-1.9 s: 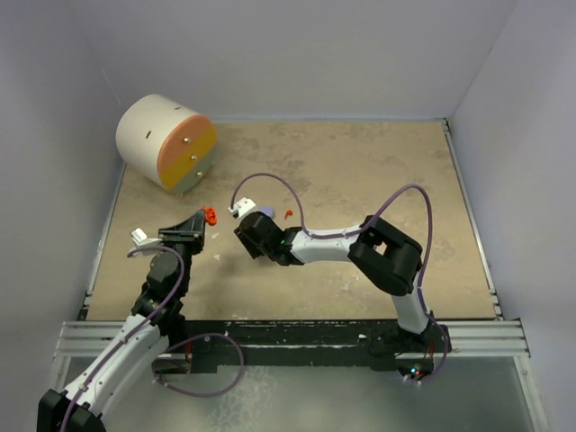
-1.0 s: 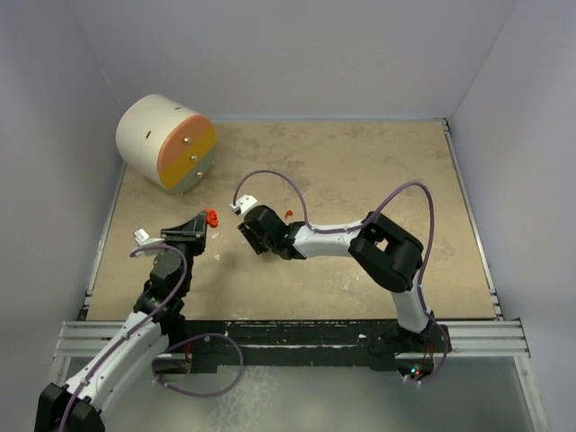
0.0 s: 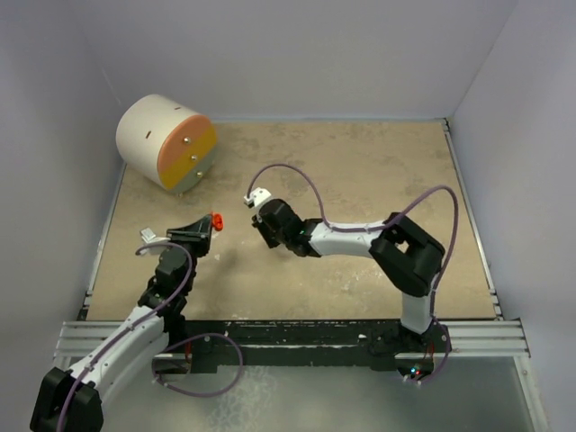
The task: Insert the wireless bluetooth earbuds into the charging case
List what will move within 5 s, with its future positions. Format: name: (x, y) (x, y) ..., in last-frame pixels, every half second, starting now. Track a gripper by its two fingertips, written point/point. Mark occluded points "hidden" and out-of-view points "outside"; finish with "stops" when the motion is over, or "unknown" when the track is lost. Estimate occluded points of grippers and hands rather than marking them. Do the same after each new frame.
orange charging case: (217, 221) (226, 221) (226, 219) (226, 218) (226, 218) (226, 218) (232, 213) (246, 197) (254, 191) (260, 189) (262, 188)
orange earbud: hidden (283, 235) hidden hidden hidden hidden hidden (272, 193) (265, 188) (264, 182) (265, 181)
robot's left gripper: (209, 220)/(209, 216) (219, 218)/(219, 214) (219, 216)/(218, 212) (219, 215)/(218, 211) (219, 215)/(218, 211) (219, 216)/(218, 212) (224, 211)/(224, 207) (240, 194)/(238, 189) (249, 187)/(246, 183) (256, 188)/(253, 184) (259, 186)/(257, 181)
robot's right gripper: (264, 233)/(266, 231) (266, 206)/(273, 201) (278, 227)/(288, 221) (282, 236)/(290, 230) (283, 237)/(289, 232) (282, 234)/(283, 233) (282, 221)/(282, 220) (275, 199)/(275, 198) (267, 191)/(267, 191) (263, 183)/(263, 183) (264, 183)/(264, 183)

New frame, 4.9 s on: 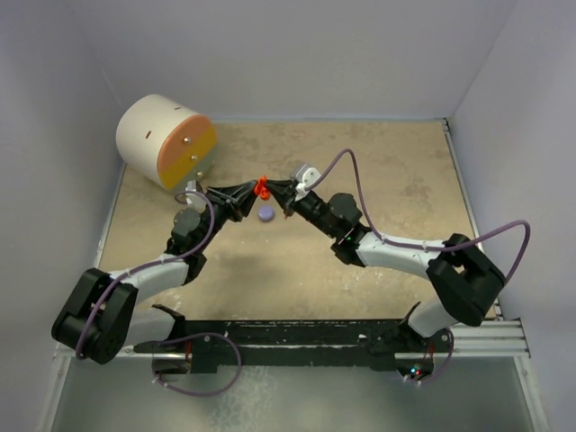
robot's right gripper: (265, 182)/(265, 182) (265, 181)/(265, 181) (265, 181)/(265, 181) (266, 182)/(266, 182) (267, 182)/(267, 182) (267, 182)/(267, 182) (266, 183)/(268, 181) (267, 183)/(269, 180) (277, 180)/(282, 175) (274, 160)/(284, 155) (268, 167)/(278, 163)

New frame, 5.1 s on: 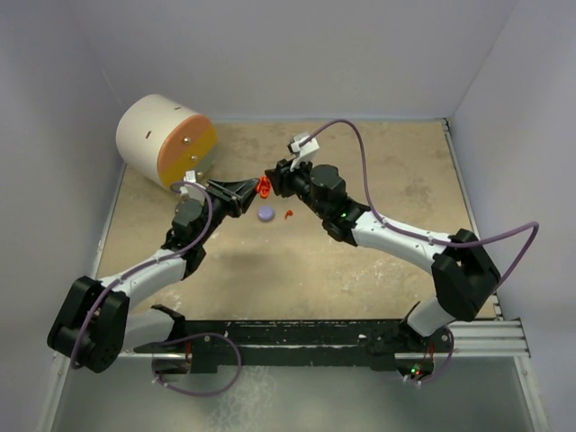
orange charging case: (264, 186) (264, 186) (262, 187) (254, 193) (247, 198) (246, 200) stops
orange earbud: (266, 183) (267, 183) (266, 185) (258, 190) (249, 195) (248, 196) stops
robot's left gripper: (258, 184)/(258, 180) (258, 184)/(258, 180) (258, 184)/(258, 180) (250, 187)/(249, 183) (240, 196)/(239, 192) (240, 198)/(238, 194) stops
robot's right gripper: (266, 171)/(276, 166) (265, 173)/(274, 169) (269, 171)/(279, 168) (276, 167)/(290, 163) (284, 198)/(296, 196) (282, 203)/(294, 201) (283, 205)/(294, 203) (282, 207)/(295, 206) (281, 210)/(295, 209) (280, 209)/(292, 208) (278, 211)/(290, 209)

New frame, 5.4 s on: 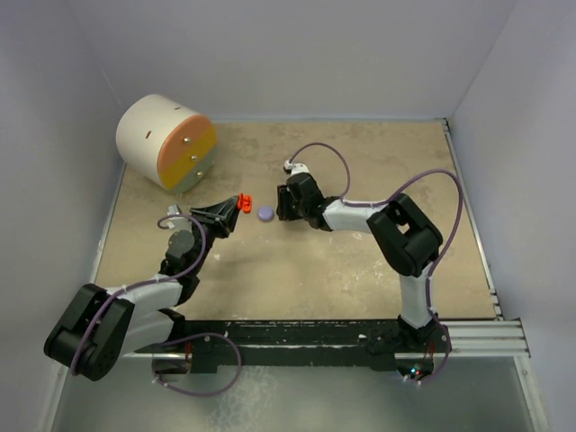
orange charging case: (245, 203) (245, 203) (246, 203) (246, 204) (244, 204) (243, 204) (243, 204) (246, 206) (258, 197) (263, 189) (266, 189)
orange earbud: (248, 200) (248, 199) (248, 200) (248, 200) (247, 201) (246, 201) (246, 201) (248, 202) (261, 193) (267, 185) (269, 185)
orange earbud: hidden hidden hidden hidden hidden hidden hidden hidden hidden (297, 187) (285, 178)
robot's left gripper: (239, 201)/(237, 197) (239, 201)/(237, 197) (239, 201)/(238, 197) (240, 201)/(238, 198) (239, 203)/(236, 199) (238, 202)/(235, 199) (237, 202)/(235, 199) (239, 203)/(237, 200) (253, 193)/(252, 189) (258, 186)/(257, 182) (261, 187)/(259, 183)
robot's right gripper: (278, 212)/(288, 210) (276, 213)/(287, 211) (279, 213)/(291, 212) (283, 214)/(295, 213) (278, 216)/(289, 215) (279, 215)/(287, 215) (281, 215)/(286, 215) (287, 219)/(289, 219) (293, 195)/(296, 194) (296, 180)/(299, 178) (282, 179)/(284, 177)

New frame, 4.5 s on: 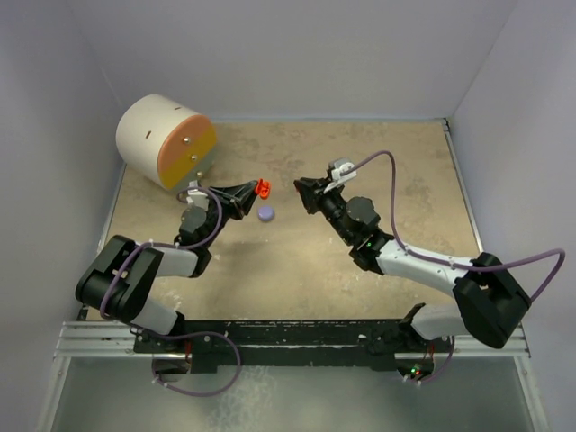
orange charging case: (263, 189) (265, 189) (268, 189) (268, 188) (268, 186) (267, 186) (270, 194) (269, 199) stops
orange earbud: (266, 185) (269, 185) (272, 185) (272, 184) (271, 182) (270, 182) (273, 191) (273, 196) stops
orange earbud: (297, 187) (285, 178) (280, 175) (276, 181) (273, 185) (271, 183) (270, 184) (270, 185) (268, 190) stops
robot's left gripper: (258, 186)/(257, 182) (261, 187)/(259, 183) (264, 187)/(262, 183) (264, 184)/(262, 180) (264, 184)/(262, 180) (264, 183)/(262, 179) (267, 189)/(264, 185) (267, 197)/(264, 193) stops
robot's right gripper: (296, 180)/(299, 179) (283, 179)/(285, 177) (278, 175)/(281, 173) (274, 182)/(276, 180) (271, 185)/(273, 183) (270, 183)/(272, 180) (267, 184)/(270, 182) (267, 185)/(269, 183) (266, 190)/(268, 188) stops

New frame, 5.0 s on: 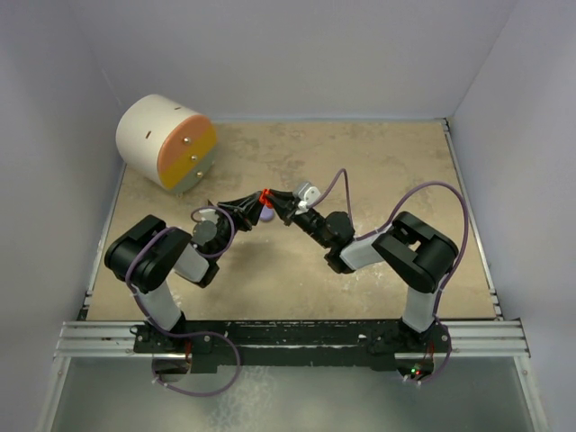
orange charging case: (266, 198) (266, 198) (266, 198) (267, 195) (268, 191) (267, 187) stops
orange earbud: (270, 195) (270, 195) (270, 194) (270, 191) (271, 187) (271, 183) stops
robot's left gripper: (264, 196)/(262, 192) (264, 196)/(261, 192) (264, 196)/(261, 192) (264, 193)/(261, 189) (265, 187)/(262, 183) stops
robot's right gripper: (266, 192)/(268, 190) (269, 192)/(271, 190) (270, 192)/(272, 190) (270, 191)/(272, 188) (268, 193)/(276, 185) (272, 185)/(292, 169) (278, 168)/(302, 159) (278, 174)/(301, 163) (275, 176)/(297, 165) (274, 186)/(295, 173) (281, 192)/(302, 182)

